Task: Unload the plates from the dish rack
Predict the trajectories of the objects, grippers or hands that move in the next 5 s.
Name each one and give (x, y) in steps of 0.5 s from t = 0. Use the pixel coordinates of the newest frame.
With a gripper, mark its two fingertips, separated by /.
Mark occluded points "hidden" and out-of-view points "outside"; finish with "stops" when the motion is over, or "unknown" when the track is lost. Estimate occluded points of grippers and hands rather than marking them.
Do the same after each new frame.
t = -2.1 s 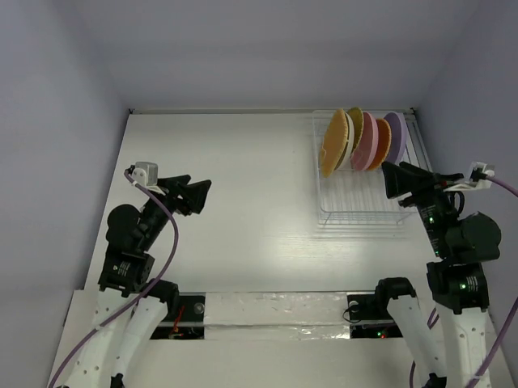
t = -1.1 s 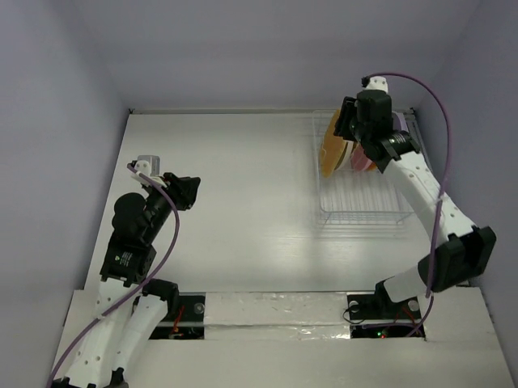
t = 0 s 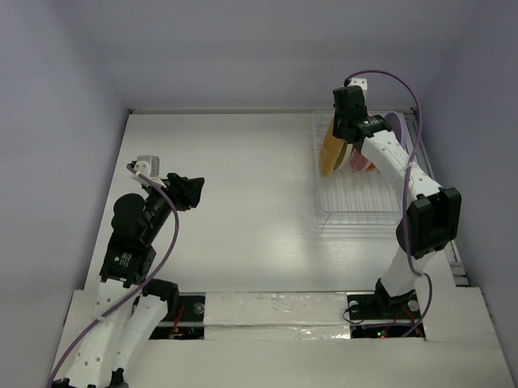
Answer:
square woven orange plate: (333, 143) (333, 143) (346, 122) (306, 131) (231, 154) (197, 183) (202, 191) stops
left gripper: (187, 178)/(204, 179) (187, 178)/(204, 179) (186, 177)/(203, 178) (187, 177)/(199, 177) (189, 176)/(196, 176) (189, 176)/(196, 176) (189, 176)/(195, 176) stops
right gripper: (333, 134)/(345, 137) (337, 135)/(342, 137) (350, 128)/(354, 129) (318, 128)/(321, 130) (250, 139)/(252, 142) (215, 167)/(217, 169) (214, 178)/(230, 186) (282, 139)/(285, 152) (341, 144)/(351, 148) (336, 144)/(346, 147) (339, 140)/(344, 142)

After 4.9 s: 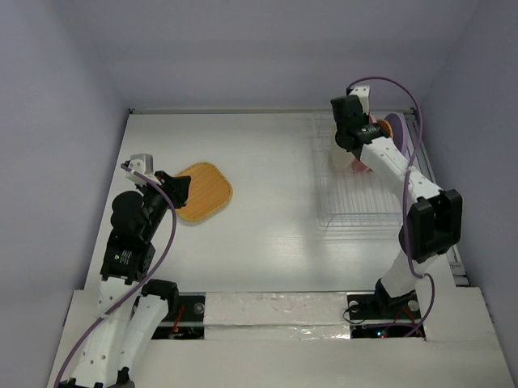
cream plate: (342, 141) (333, 120) (274, 193) (264, 210) stops
round yellow-green woven plate: hidden (350, 134) (350, 134) (350, 134) (350, 134) (350, 134) (350, 134) (352, 131) (326, 133) (256, 152) (210, 175)
right gripper: (339, 141)/(344, 143) (338, 136)/(342, 137) (292, 165)/(296, 170) (281, 174)/(289, 202) (314, 159)/(324, 176) (345, 145)/(356, 150) (350, 143)/(358, 146) (353, 141)/(357, 143) (331, 144)/(334, 146) (271, 157)/(274, 159) (228, 175)/(231, 178)

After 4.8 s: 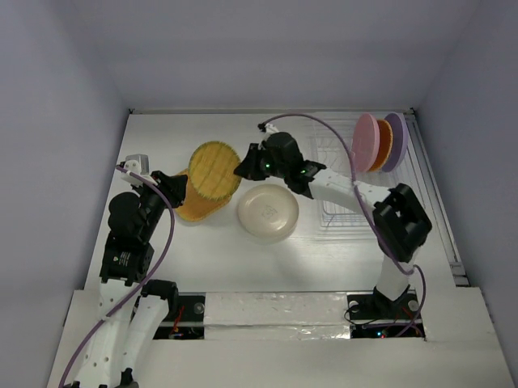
round yellow-green woven plate: (215, 171) (203, 180) (200, 189) stops
pink plate: (365, 142) (365, 142) (365, 142) (365, 142) (365, 142) (365, 142) (365, 142) (368, 135) (327, 128) (287, 172) (270, 202)
right gripper: (234, 171)/(236, 174) (219, 181)/(222, 183) (209, 188)/(222, 192) (216, 184)/(233, 188) (271, 170)/(285, 174) (351, 154)/(364, 158) (358, 152)/(365, 155) (361, 149)/(365, 150) (345, 142)/(348, 146) (311, 178)/(314, 181) (290, 199)/(299, 202)

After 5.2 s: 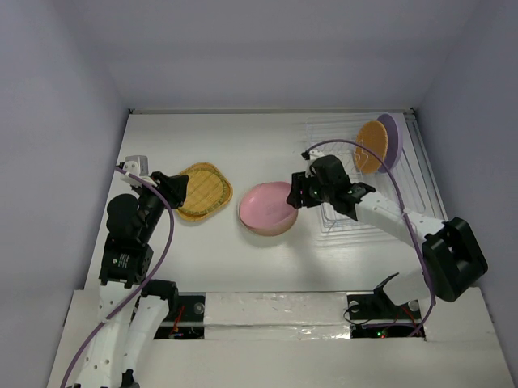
round orange woven plate: (372, 147) (372, 147) (372, 147) (372, 147) (373, 145) (375, 137) (342, 124) (249, 142) (197, 179) (198, 185) (201, 187)
right gripper: (287, 201)/(299, 205) (314, 175)/(317, 190) (355, 161)/(365, 166) (370, 154)/(379, 157) (371, 151)/(375, 153) (370, 148)/(374, 150) (343, 142)/(347, 144) (265, 147)/(268, 150) (212, 179)/(216, 181) (220, 180)/(224, 185) (246, 165)/(252, 176)

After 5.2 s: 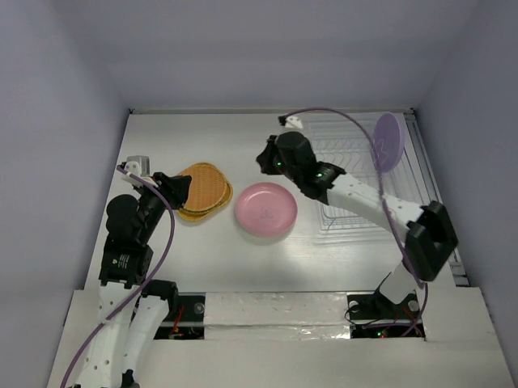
purple plate: (388, 142) (388, 142) (388, 142) (388, 142) (386, 136) (369, 123) (318, 125) (263, 184) (263, 197) (266, 205) (265, 208)
left gripper: (184, 175)/(191, 176) (186, 178)/(195, 179) (193, 182)/(202, 183) (194, 183)/(203, 185) (194, 183)/(203, 185) (194, 182)/(203, 185) (191, 181)/(204, 184) (183, 180)/(202, 181) (179, 179)/(200, 179) (179, 179)/(199, 179) (174, 179)/(195, 179)
right gripper: (257, 159)/(263, 172) (379, 154)/(388, 159) (372, 146)/(384, 151) (370, 143)/(379, 147) (369, 139)/(374, 142) (363, 135)/(367, 138) (340, 147)/(343, 149) (291, 185)/(294, 188) (287, 195)/(292, 199) (289, 197)/(297, 203) (330, 184)/(344, 188)

